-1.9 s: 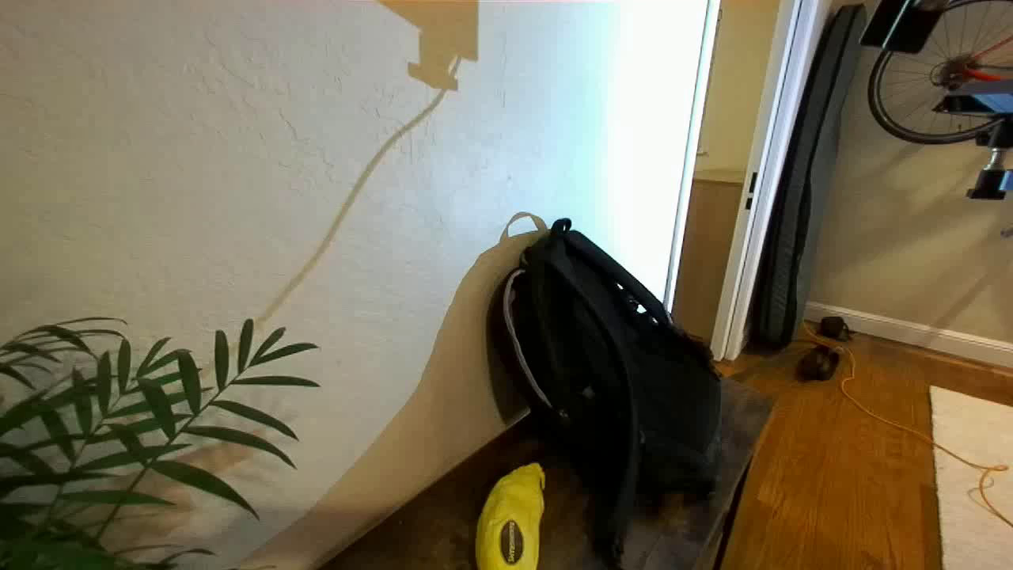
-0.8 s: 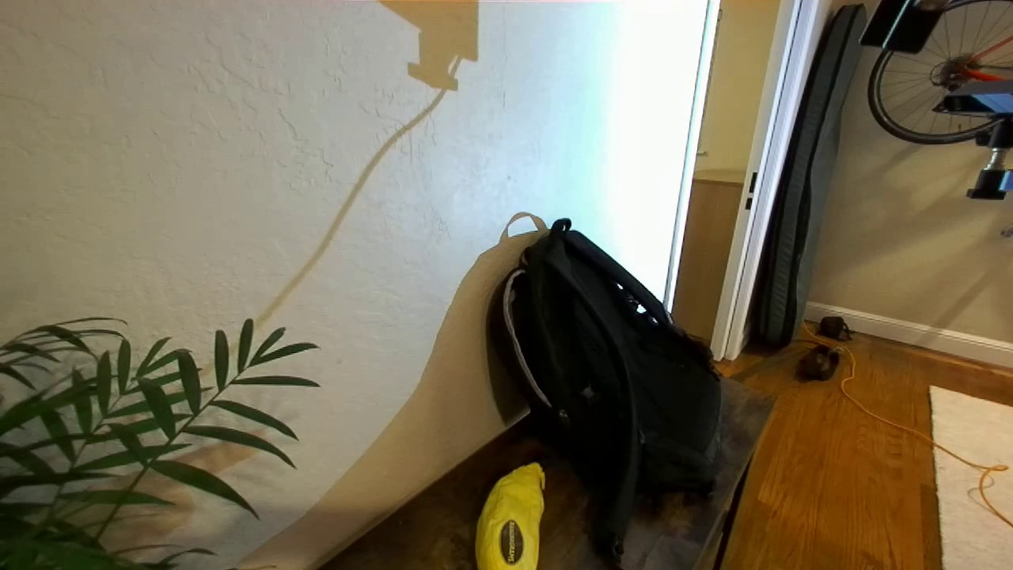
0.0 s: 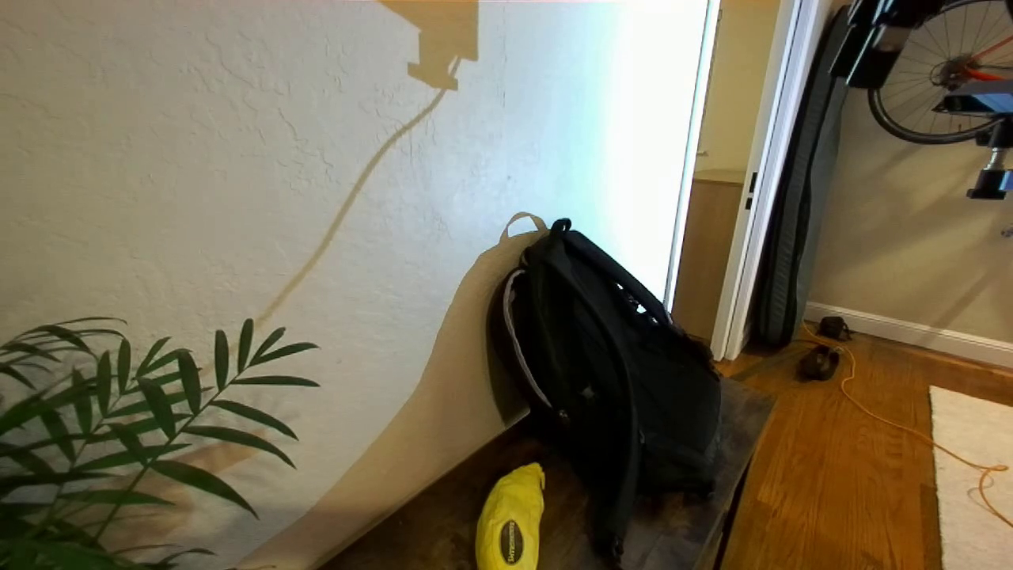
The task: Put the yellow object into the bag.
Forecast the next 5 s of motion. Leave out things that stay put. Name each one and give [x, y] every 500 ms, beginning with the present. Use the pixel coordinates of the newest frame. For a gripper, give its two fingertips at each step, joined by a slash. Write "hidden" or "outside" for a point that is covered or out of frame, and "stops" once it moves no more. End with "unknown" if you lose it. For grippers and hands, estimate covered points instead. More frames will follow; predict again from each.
gripper: [843, 79]/[861, 87] [765, 186]/[767, 207] [748, 264]/[748, 292] [746, 262]/[746, 291] [735, 303]/[735, 337] [692, 355]/[684, 390] [673, 373]/[663, 409] [671, 377]/[658, 413] [643, 405]/[613, 436] [620, 446]/[579, 479] [608, 452]/[565, 485]

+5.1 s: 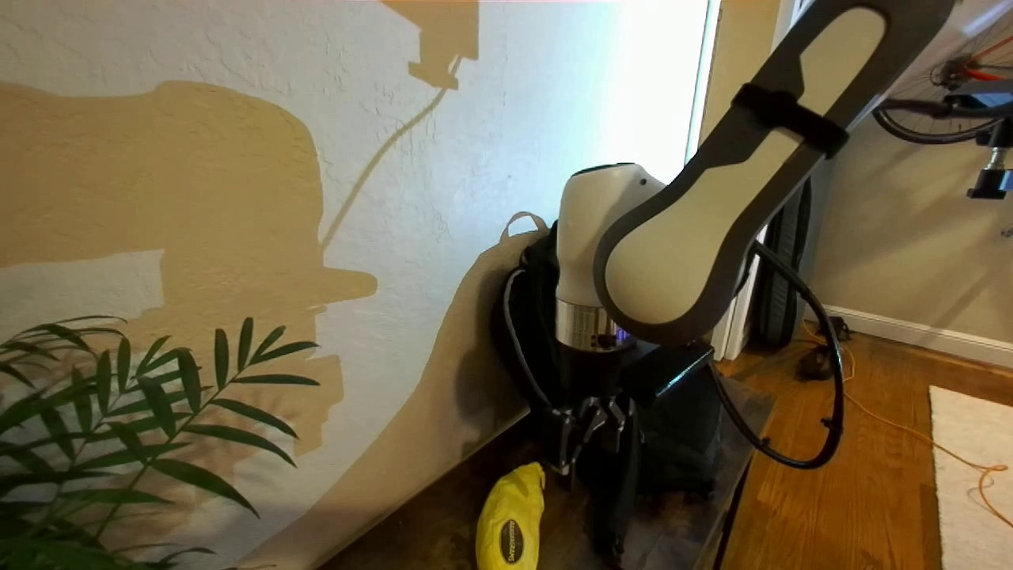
yellow banana-shaped pouch: [510, 524] [510, 524] [510, 524] [510, 524] [510, 524] [510, 524] [511, 530] [505, 534] [493, 539] [499, 526] [509, 491]
gripper: [608, 452]/[565, 485] [605, 454]/[561, 485] [586, 480]/[531, 501] [560, 493]/[501, 505] [549, 506]/[488, 516] [538, 511]/[477, 519] [539, 525]/[485, 534] [515, 528]/[488, 533] [494, 536]/[477, 540] [500, 512]/[483, 518] [509, 456]/[493, 463]

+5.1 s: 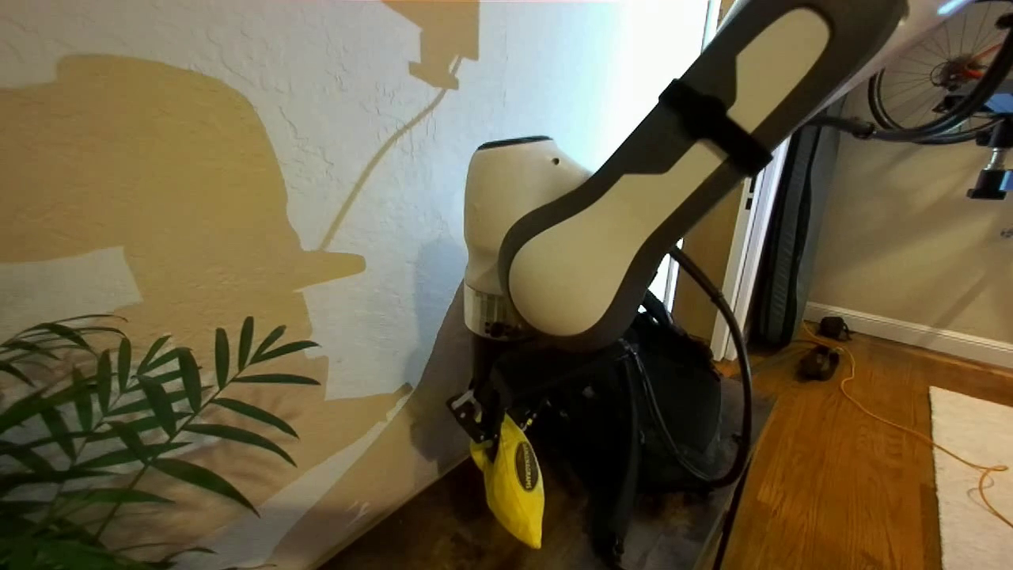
yellow banana-shaped pouch: [511, 481] [522, 447] [550, 407] [566, 375] [574, 348] [558, 348] [537, 365] [528, 385] [527, 393] [542, 376] [542, 368]
gripper: [509, 447]/[493, 454] [511, 417]/[495, 425] [541, 378]/[527, 387] [561, 347]/[549, 357] [568, 320]/[557, 330] [553, 320]/[542, 329] [534, 336]/[522, 345] [520, 356]/[509, 365] [514, 366]/[503, 376] [543, 341]/[533, 351] [543, 329]/[532, 339]

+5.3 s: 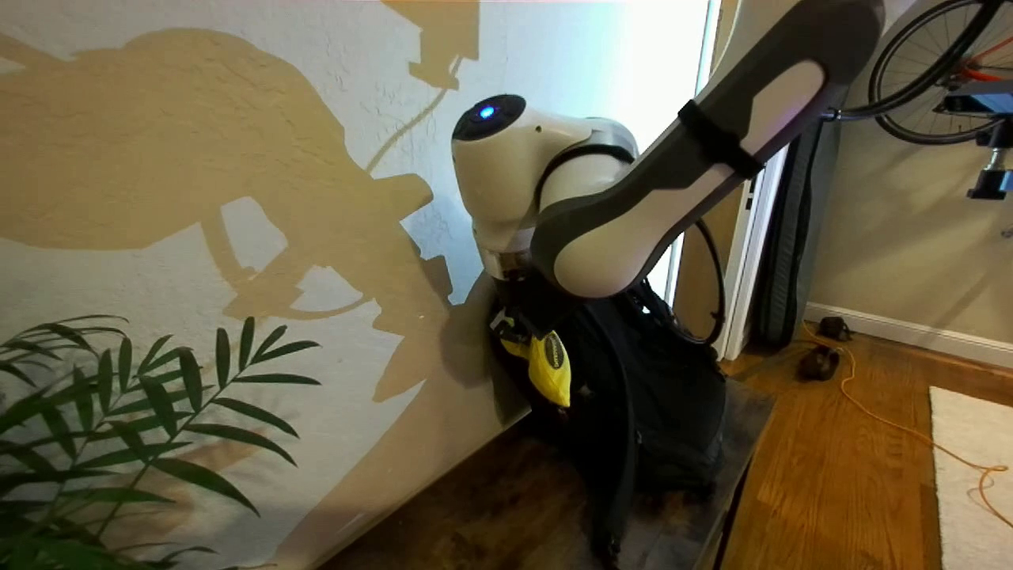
yellow banana-shaped pouch: [543, 363] [533, 364] [529, 359] [532, 349] [541, 343] [553, 339] [556, 344] [558, 354] [558, 354] [560, 342] [566, 328]
black backpack: [617, 372] [621, 372] [622, 370] [626, 369] [633, 368] [645, 369] [650, 369] stops
gripper: [542, 332]/[531, 341] [533, 332]/[522, 340] [530, 326]/[519, 334] [530, 314]/[519, 323] [541, 306]/[530, 313] [564, 309]/[552, 314] [570, 316]/[557, 318] [576, 329]/[563, 330] [577, 332]/[564, 332] [574, 308]/[562, 309] [574, 282]/[561, 287]

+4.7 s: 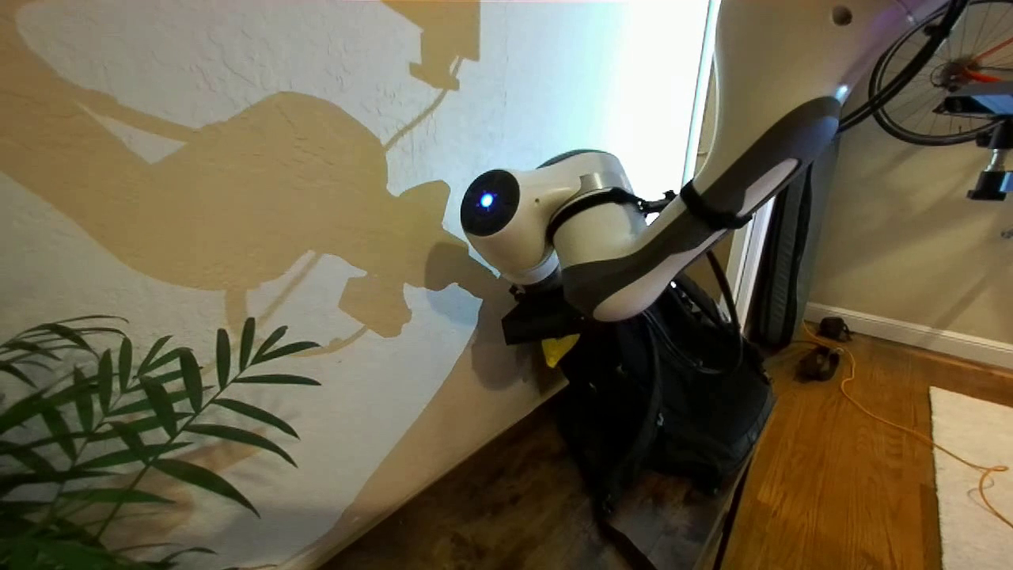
yellow banana-shaped pouch: [562, 336] [568, 324] [578, 322] [580, 328] [576, 334] [573, 350] [574, 364] [579, 374] stops
gripper: [575, 300]/[562, 302] [574, 277]/[562, 283] [580, 276]/[569, 284] [582, 288]/[572, 296] [581, 306]/[571, 314] [583, 300]/[570, 307] [591, 292]/[558, 310] [575, 298]/[531, 321] [567, 323]/[522, 349] [570, 336]/[527, 364] [578, 338]/[538, 367]

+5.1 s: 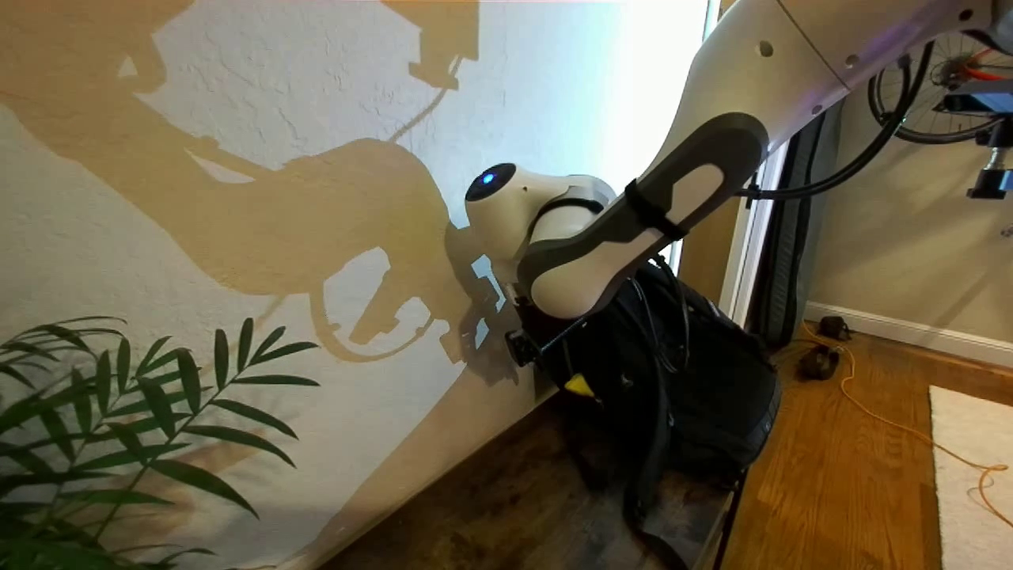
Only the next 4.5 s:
gripper: [581, 338]/[542, 367] [582, 331]/[544, 361] [585, 315]/[548, 348] [602, 310]/[567, 343] [613, 309]/[579, 343] [610, 314]/[575, 346] [606, 314]/[571, 347] [606, 327]/[574, 358] [596, 336]/[580, 352] [590, 341]/[584, 348]

